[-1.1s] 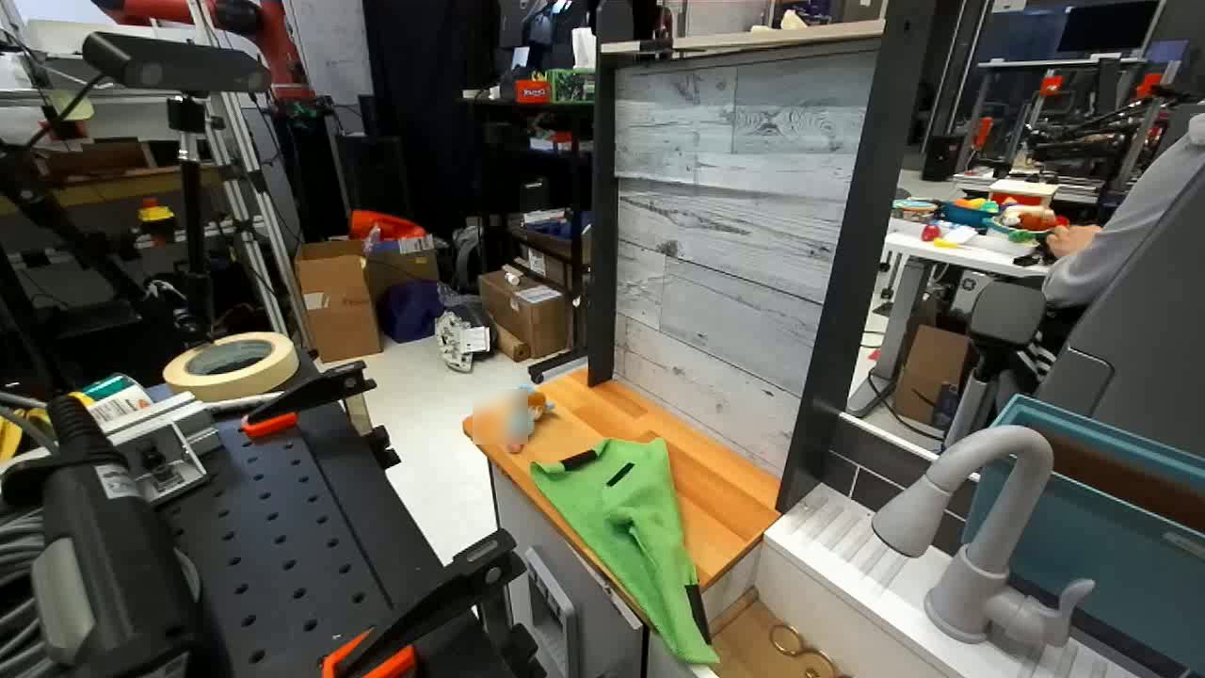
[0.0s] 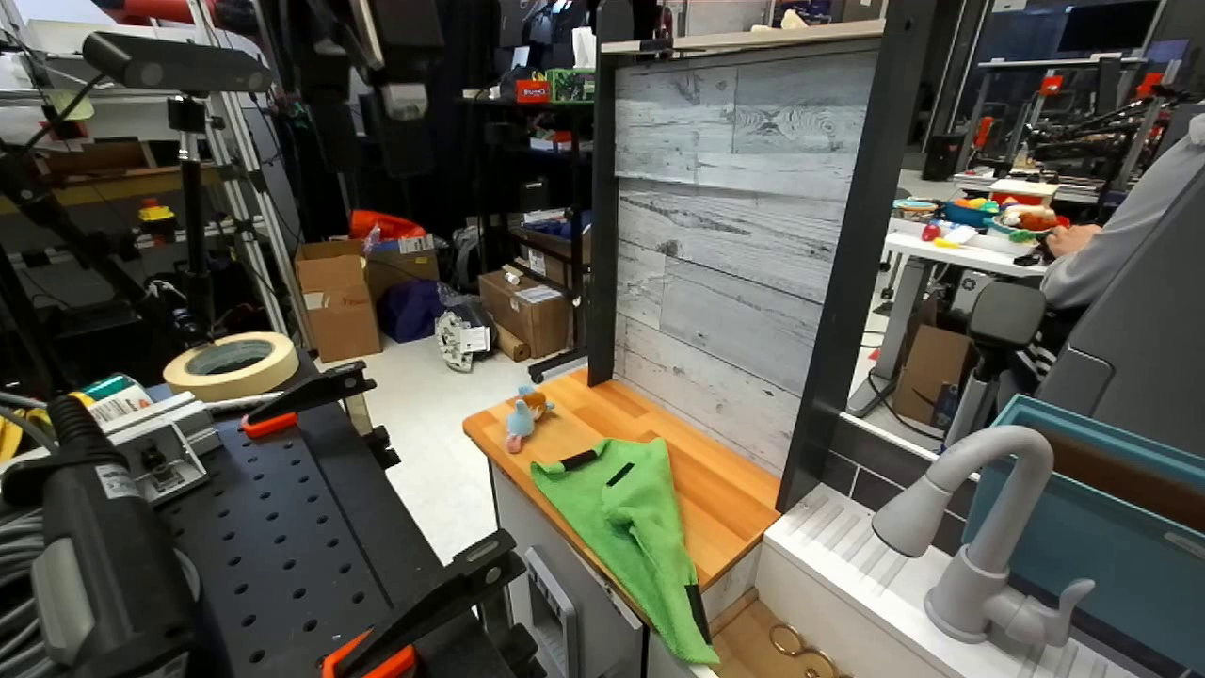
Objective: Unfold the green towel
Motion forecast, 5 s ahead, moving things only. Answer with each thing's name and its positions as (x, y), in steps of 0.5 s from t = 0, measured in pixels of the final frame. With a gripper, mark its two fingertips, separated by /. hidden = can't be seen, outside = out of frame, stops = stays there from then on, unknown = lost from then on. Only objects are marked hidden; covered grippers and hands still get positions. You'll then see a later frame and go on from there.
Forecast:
gripper: (417, 172)/(356, 172) (477, 369)/(424, 339) (480, 570)/(435, 498) (490, 565)/(443, 496) (490, 565)/(443, 496) (490, 565)/(443, 496) (502, 552)/(452, 488) (556, 461)/(492, 425) (685, 349)/(603, 335) (678, 382)/(608, 357) (655, 440)/(598, 404)

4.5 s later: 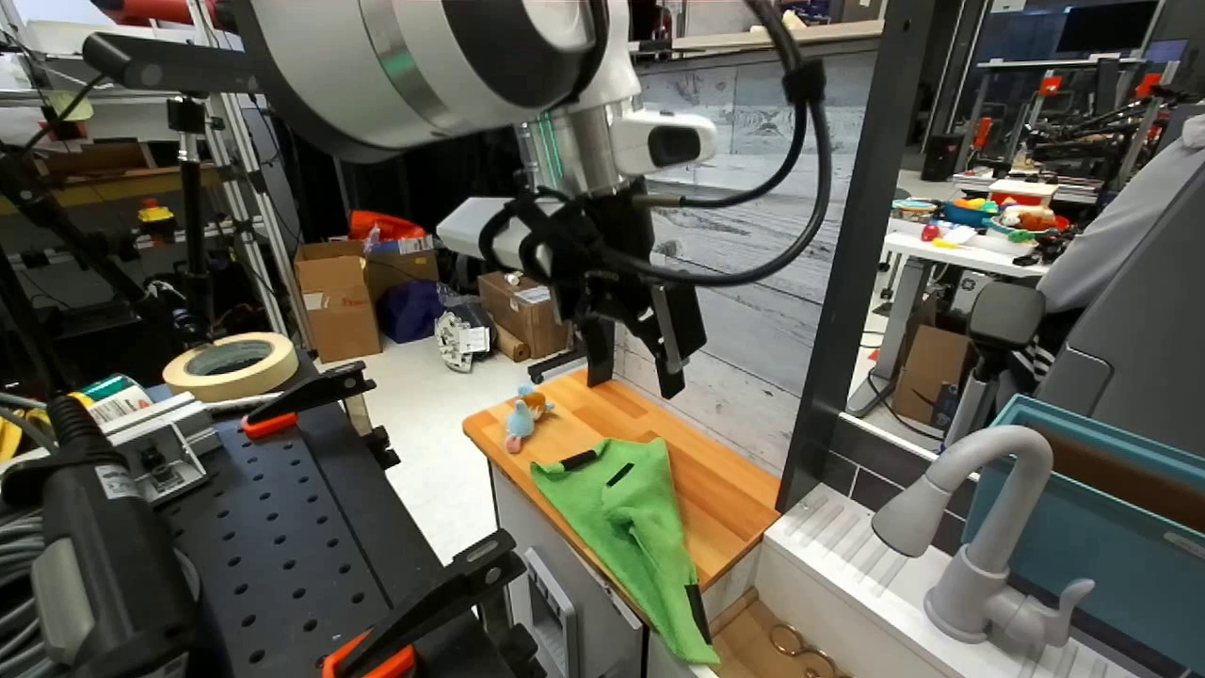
green towel: (635, 522) (635, 522) (635, 522) (635, 523) (635, 525) (635, 525) (639, 524) (645, 524) (651, 525) (658, 525) (663, 525)
gripper: (673, 389)/(604, 362) (656, 442)/(598, 405) (651, 484)/(597, 444) (626, 519)/(574, 478) (619, 530)/(589, 506) (617, 520)/(616, 519) (653, 493)/(653, 493) (702, 454)/(702, 454) (725, 459)/(725, 459) (736, 475)/(735, 475) (744, 496)/(742, 495)

